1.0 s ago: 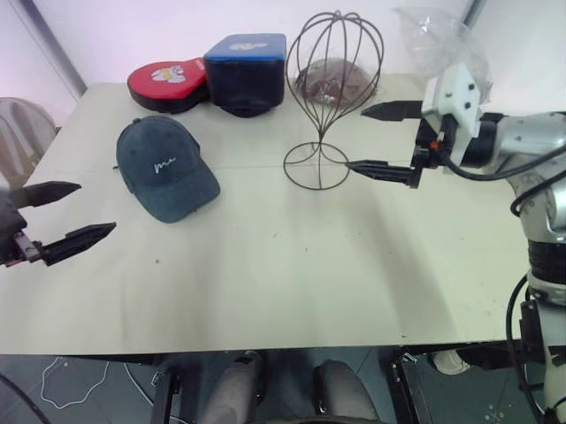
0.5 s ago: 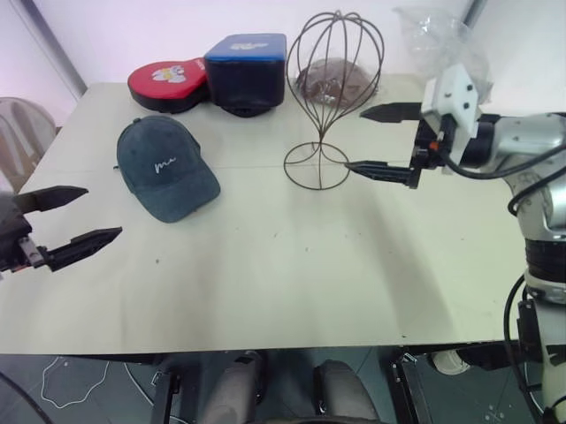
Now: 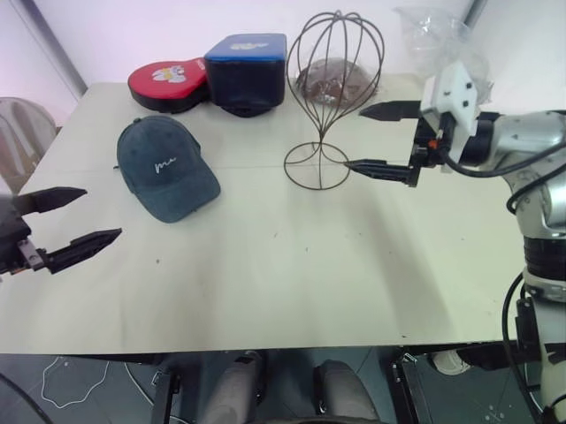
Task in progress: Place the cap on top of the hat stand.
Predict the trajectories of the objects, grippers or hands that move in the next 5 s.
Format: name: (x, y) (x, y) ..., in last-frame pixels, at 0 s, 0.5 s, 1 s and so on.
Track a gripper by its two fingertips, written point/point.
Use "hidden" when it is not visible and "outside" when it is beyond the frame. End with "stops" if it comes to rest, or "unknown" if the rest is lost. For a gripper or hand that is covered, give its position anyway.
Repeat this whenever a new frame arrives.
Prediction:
dark teal baseball cap: (165, 168) (165, 168) (165, 168) (165, 168) (165, 168) (165, 168) (166, 166) (167, 163) (169, 160) (167, 118) (166, 66)
left gripper: (87, 192)/(122, 231) (119, 197)/(153, 235) (152, 194)/(182, 232) (167, 213)/(185, 249) (168, 207)/(178, 244) (160, 197)/(171, 235) (156, 195)/(166, 227) (158, 200)/(164, 218) (161, 204)/(163, 208) (153, 169)/(156, 173) (146, 126)/(150, 129)
right gripper: (358, 113)/(343, 163) (356, 113)/(341, 163) (347, 118)/(331, 169) (343, 121)/(328, 171) (341, 122)/(326, 172) (341, 122)/(327, 172) (343, 122)/(328, 171) (344, 121)/(329, 171) (345, 121)/(330, 170) (346, 117)/(331, 168) (348, 113)/(332, 165)

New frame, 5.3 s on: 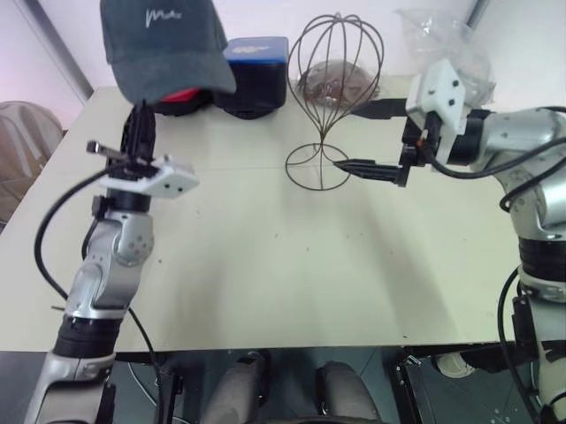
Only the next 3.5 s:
dark teal baseball cap: (165, 35) (210, 7) (261, 4) (312, 3) (329, 34) (334, 63) (333, 78) (334, 81)
left gripper: (141, 100)/(146, 102) (176, 64)/(181, 67) (219, 45)/(223, 49) (262, 32)/(266, 36) (283, 81)/(287, 85) (288, 119)/(291, 123) (285, 136)/(288, 140) (282, 140)/(290, 148)
right gripper: (349, 110)/(333, 163) (380, 100)/(358, 151) (417, 89)/(388, 140) (447, 81)/(413, 132) stops

